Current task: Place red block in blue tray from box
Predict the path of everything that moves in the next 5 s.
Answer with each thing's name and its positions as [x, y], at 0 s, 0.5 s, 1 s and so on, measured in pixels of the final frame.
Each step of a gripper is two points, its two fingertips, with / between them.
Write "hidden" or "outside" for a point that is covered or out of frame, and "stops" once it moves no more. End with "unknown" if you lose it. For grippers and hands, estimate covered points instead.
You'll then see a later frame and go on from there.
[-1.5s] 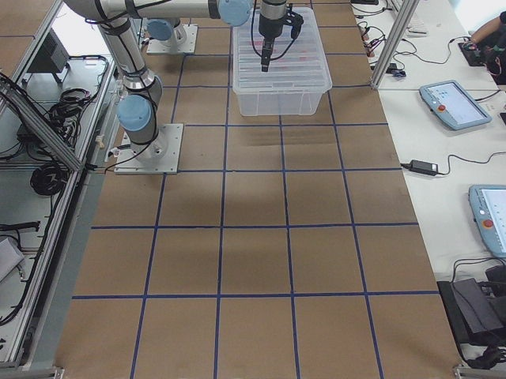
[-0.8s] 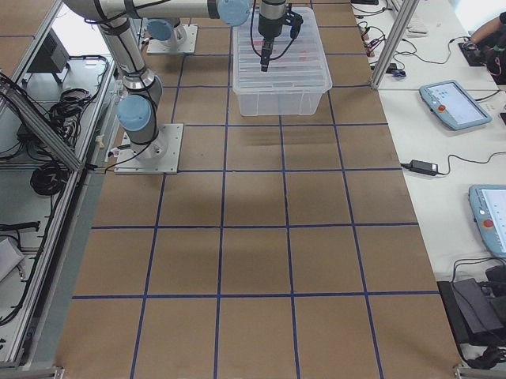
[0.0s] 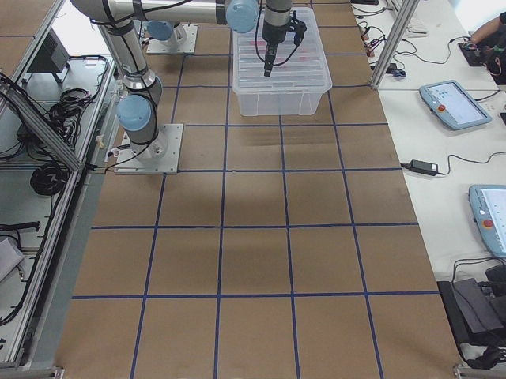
clear plastic box lid: [280, 47] [280, 47] [280, 47] [280, 47] [280, 47] [280, 49] [280, 50] [281, 53] [282, 60] [282, 66] [283, 72]
robot's right gripper: [270, 60]/[267, 76] [279, 67]/[276, 83] [280, 75]/[277, 90] [279, 82]/[277, 97] [279, 85]/[276, 100] [279, 87]/[277, 102] [280, 90]/[278, 105] [282, 96]/[280, 112] [284, 105]/[283, 122] [285, 112]/[286, 129] [286, 120]/[288, 137]

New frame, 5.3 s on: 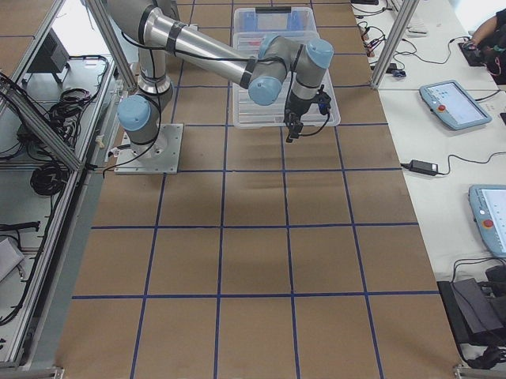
robot's left gripper: outside outside [274, 4]/[275, 13] [273, 21]/[273, 31] [271, 32]/[270, 42] [272, 40]/[271, 51] [270, 45]/[269, 54] [271, 47]/[270, 52] [276, 37]/[276, 41] [279, 7]/[279, 11] outside
robot's right gripper: [286, 124]/[288, 141] [285, 127]/[289, 145] [285, 130]/[289, 148] [286, 131]/[289, 149] [287, 132]/[290, 149] [288, 130]/[292, 147] [289, 118]/[293, 136] [288, 105]/[292, 122] [281, 96]/[285, 114] stops

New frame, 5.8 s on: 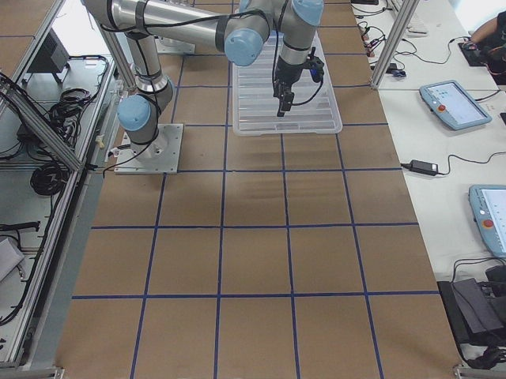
robot's left gripper: [270, 7]/[271, 9] [270, 12]/[271, 14] [270, 7]/[272, 10] outside/[271, 1] outside outside outside outside outside outside outside
robot's right gripper: [276, 98]/[280, 116] [277, 98]/[280, 116] [277, 98]/[281, 116] [277, 98]/[280, 116] [278, 101]/[281, 119] [280, 116]/[282, 135] [283, 128]/[284, 148] [285, 136]/[286, 156] [285, 139]/[285, 159] [284, 137]/[284, 157] [284, 133]/[284, 152]

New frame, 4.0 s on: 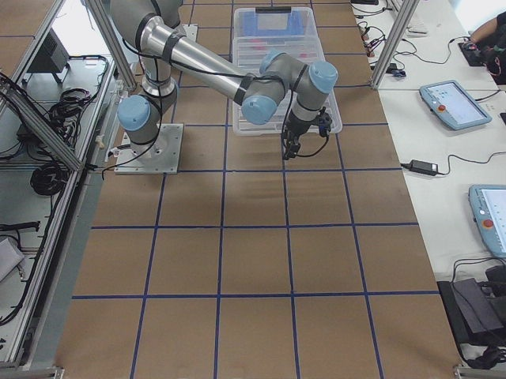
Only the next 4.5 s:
clear plastic box lid: [284, 81] [284, 78] [284, 75] [283, 69] [282, 59] [281, 50] stops
robot's right gripper: [284, 139]/[285, 159] [284, 137]/[284, 157] [284, 132]/[284, 151] [284, 120]/[283, 138] [286, 108]/[283, 124] [285, 96]/[281, 112] [284, 92]/[281, 107] [285, 86]/[282, 101] [282, 67]/[278, 83] [267, 55]/[263, 71]

